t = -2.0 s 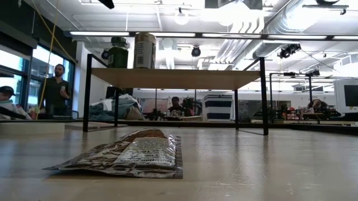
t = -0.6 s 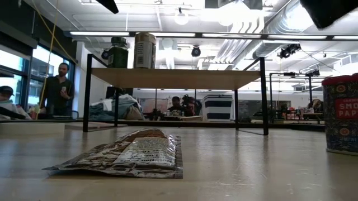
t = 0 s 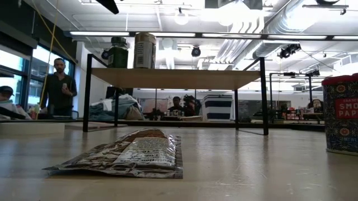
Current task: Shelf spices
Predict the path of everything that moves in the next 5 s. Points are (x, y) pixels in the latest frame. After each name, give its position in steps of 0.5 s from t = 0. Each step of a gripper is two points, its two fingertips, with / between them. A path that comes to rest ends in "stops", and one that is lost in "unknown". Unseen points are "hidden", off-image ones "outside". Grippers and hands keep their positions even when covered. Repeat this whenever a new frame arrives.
red smoked paprika tin: (347, 114) (347, 114) (347, 114) (347, 114) (349, 114) (352, 114) (300, 81) (247, 48) (234, 51) (232, 58) (230, 58)
robot's left gripper: (118, 13)/(124, 0) (118, 15)/(125, 3) (118, 16)/(125, 3) (118, 16)/(125, 3) (118, 16)/(125, 4) outside outside outside outside outside outside
robot's right gripper: outside outside outside (325, 83)/outside (339, 109)/outside (356, 108)/outside (240, 0)/(255, 17) (226, 30)/(240, 35) (225, 48)/(240, 51) (217, 48)/(232, 52) (228, 31)/(238, 33)

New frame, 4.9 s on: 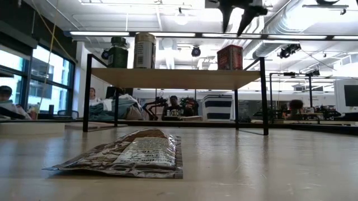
red smoked paprika tin: (230, 58) (230, 58) (213, 58) (199, 58) (194, 58) (182, 58) (171, 57) stops
robot's left gripper: outside outside outside outside outside outside outside outside outside (15, 80)/outside (46, 140)/(46, 140)
robot's right gripper: (225, 33)/(238, 36) (242, 49)/(243, 49) (241, 58)/(241, 58) (205, 46)/(205, 46) (213, 57)/(213, 57) (193, 64)/(193, 64) (181, 62)/(181, 62) (202, 48)/(202, 48) outside outside (351, 14)/(351, 14)

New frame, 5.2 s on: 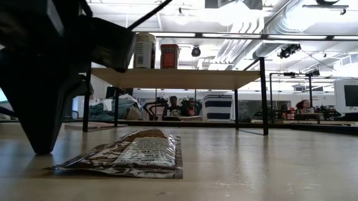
brown foil spice pouch: (132, 155) (132, 155) (203, 145) (245, 139) (245, 139) (245, 139) (245, 139) (244, 139) (236, 139) (229, 139) (229, 139)
robot's left gripper: (38, 159)/(38, 159) (65, 175)/(65, 175) (213, 135)/(213, 135) (204, 87)/(204, 87) (191, 93)/(191, 93) (185, 97)/(185, 97) (175, 117)/(175, 117) (177, 143)/(177, 143) (175, 145)/(175, 145) (170, 73)/(170, 73) (183, 82)/(183, 82)
robot's right gripper: outside outside outside outside (294, 91)/(320, 98) (251, 116)/(279, 125) (251, 134)/(280, 142) (256, 144)/(279, 150) (272, 151)/(272, 151) (262, 85)/(262, 85) (277, 63)/(277, 63)

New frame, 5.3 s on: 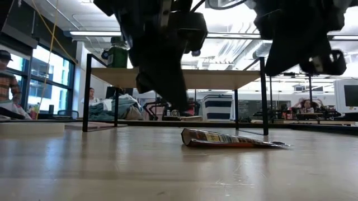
brown foil spice pouch: (229, 139) (241, 139) (252, 138) (261, 138) (260, 138) (260, 138) (258, 134) (248, 112) (238, 90) (219, 0) hidden
robot's left gripper: (186, 110)/(186, 110) (183, 133)/(183, 133) (213, 133)/(213, 133) (216, 94)/(216, 94) (165, 10)/(165, 10) outside outside outside outside outside outside
robot's right gripper: (263, 80)/(264, 81) (269, 93)/(274, 99) (275, 88)/(278, 93) (268, 88)/(264, 94) (295, 126)/(269, 124) (278, 128)/(262, 126) (279, 149)/(262, 144) (282, 153)/(280, 153) (252, 86)/(252, 86) (222, 1)/(222, 1) outside

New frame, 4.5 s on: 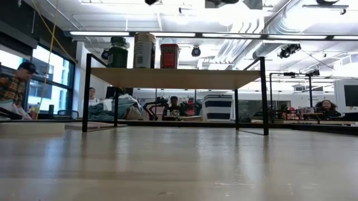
brown foil spice pouch: (219, 0) hidden hidden hidden (179, 0) hidden hidden hidden hidden hidden hidden
robot's left gripper: outside outside outside outside (186, 3)/(187, 1) outside outside outside outside outside outside
robot's right gripper: (222, 1)/(222, 1) outside outside outside outside outside outside outside outside outside outside

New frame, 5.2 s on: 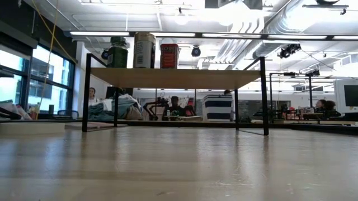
brown foil spice pouch: hidden hidden hidden hidden (208, 25) (198, 49) (194, 51) (191, 53) stops
robot's right gripper: outside outside outside outside (203, 19)/(203, 19) (201, 32)/(201, 32) (205, 35)/(205, 35) (195, 46)/(195, 46) (195, 48)/(196, 48) (192, 45)/(197, 45) (189, 47)/(198, 48)

